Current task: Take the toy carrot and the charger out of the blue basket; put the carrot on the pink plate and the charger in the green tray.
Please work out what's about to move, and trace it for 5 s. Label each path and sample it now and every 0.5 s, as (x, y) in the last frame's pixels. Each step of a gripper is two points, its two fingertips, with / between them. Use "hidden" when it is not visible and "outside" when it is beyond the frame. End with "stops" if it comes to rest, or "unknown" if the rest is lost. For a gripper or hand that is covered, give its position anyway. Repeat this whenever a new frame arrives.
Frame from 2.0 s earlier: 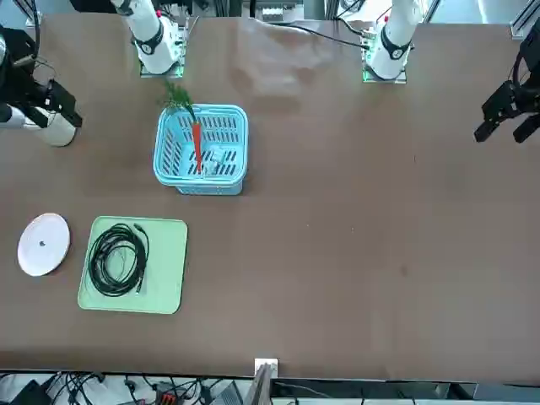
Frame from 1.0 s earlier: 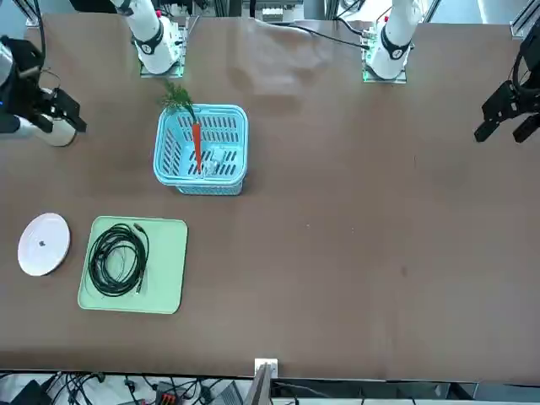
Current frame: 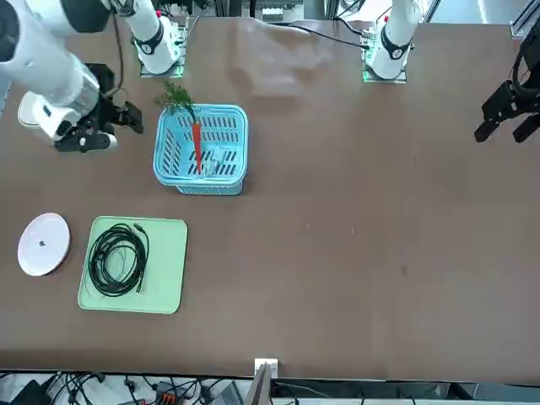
left gripper: (111, 133)/(140, 132) (148, 130)/(173, 129) (170, 129)/(192, 127) (179, 129)/(199, 127) (185, 130)/(203, 127) (188, 133)/(205, 131) (192, 134)/(208, 132) (192, 134)/(208, 132) (193, 133)/(203, 132) stops

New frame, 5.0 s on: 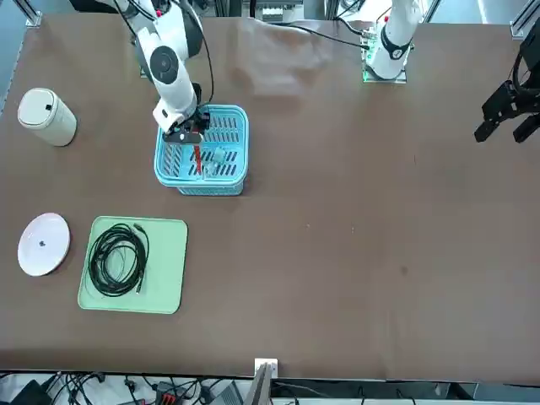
toy carrot: (190, 126) (186, 116) (170, 112) (119, 119) (54, 137) (23, 165) (8, 192) (12, 204) (17, 210) (19, 217) (27, 220)
left gripper: (192, 132)/(202, 131) (186, 122)/(198, 120) (170, 117)/(183, 115) (118, 124)/(133, 121) (52, 143)/(69, 139) (22, 171)/(39, 168) (6, 198)/(23, 195) (10, 211)/(27, 208) (14, 217)/(31, 215) (16, 224)/(33, 221) (17, 227)/(36, 224)

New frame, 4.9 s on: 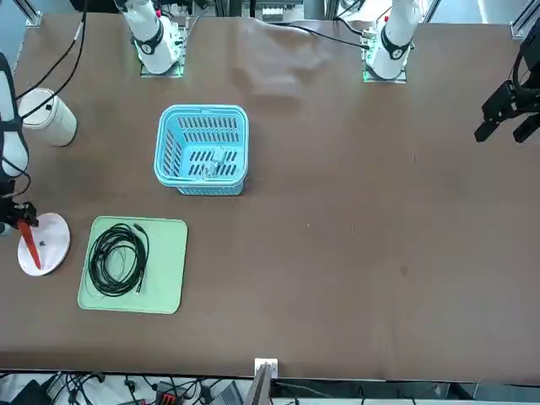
toy carrot: (21, 219) (46, 222) stops
left gripper: (18, 226)/(35, 224) (15, 230)/(39, 224) (8, 230)/(36, 225) (20, 217)/(50, 212) (51, 189)/(82, 186) (82, 161)/(113, 159) (118, 151)/(147, 149) (159, 157)/(184, 155) (191, 162)/(211, 160) (195, 165)/(212, 163) (198, 168)/(213, 165)

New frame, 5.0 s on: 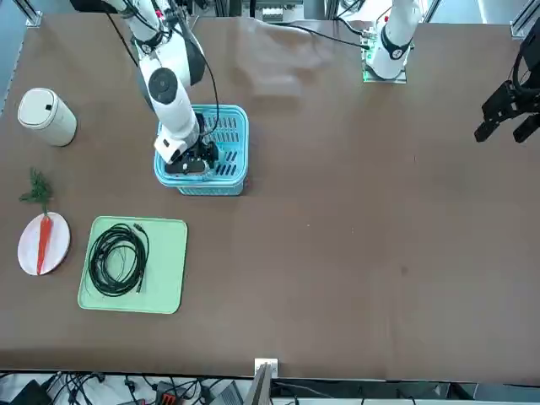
light blue charger with white cable: (214, 163) hidden hidden hidden hidden (212, 152) (203, 132) (194, 112) (171, 134) (149, 155) (145, 183)
left gripper: (198, 168)/(213, 165) (202, 174)/(216, 172) (204, 176)/(216, 175) (206, 176)/(214, 174) (206, 173)/(213, 171) (201, 159)/(208, 157) (193, 128)/(201, 127) (185, 98)/(193, 97) (161, 126)/(168, 124) (138, 154)/(143, 150) (131, 188)/(135, 183)

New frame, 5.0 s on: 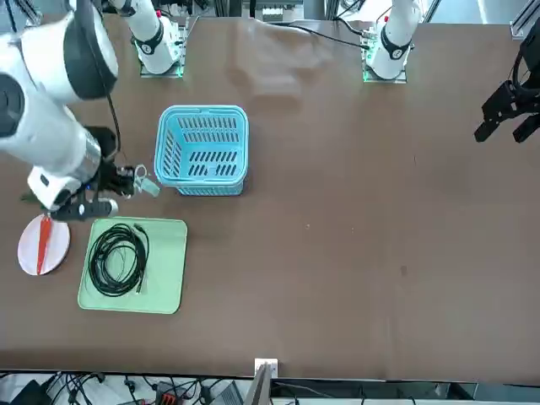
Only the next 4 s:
light blue charger with white cable: (145, 183) (146, 216) (151, 233) (155, 253) (159, 273) (164, 294) stops
left gripper: (131, 188)/(135, 183) (135, 221)/(139, 216) (138, 235)/(143, 230) (131, 242)/(141, 236) (125, 248)/(140, 241) (118, 254)/(139, 246) (65, 195)/(100, 187) (46, 138)/(83, 134) (50, 146)/(84, 144)

